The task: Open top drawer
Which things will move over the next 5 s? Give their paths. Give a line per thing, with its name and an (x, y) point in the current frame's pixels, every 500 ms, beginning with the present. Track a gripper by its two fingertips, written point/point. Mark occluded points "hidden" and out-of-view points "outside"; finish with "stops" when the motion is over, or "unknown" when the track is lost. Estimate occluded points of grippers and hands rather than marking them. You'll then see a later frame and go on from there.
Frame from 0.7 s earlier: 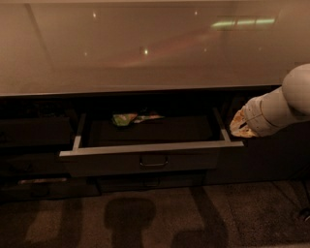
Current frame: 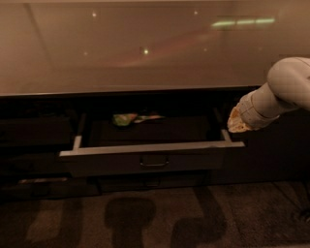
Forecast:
grey drawer with black handle: (151, 136) (151, 136) (151, 138) (151, 141) (152, 146) (153, 158) (154, 165) (154, 173) (155, 184) (155, 189) (156, 194)
green chip bag: (137, 110) (137, 110) (136, 112) (136, 115) (136, 119) (136, 132) (136, 138) (136, 146) (136, 159) (136, 165) (137, 171)
robot gripper: (228, 126)/(230, 131) (203, 127)/(206, 133) (196, 134)/(200, 140) (197, 142)/(201, 147) (196, 147)/(200, 153) (197, 154)/(201, 160) (193, 162)/(206, 176) (188, 165)/(213, 193) (183, 161)/(222, 209) (188, 175)/(228, 224) (194, 189)/(233, 238)

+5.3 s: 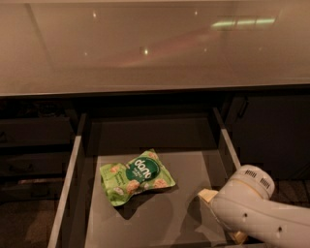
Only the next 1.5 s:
robot gripper: (198, 194)/(239, 246) (199, 192)/(240, 245) (197, 179)/(239, 238) (195, 168)/(237, 232)

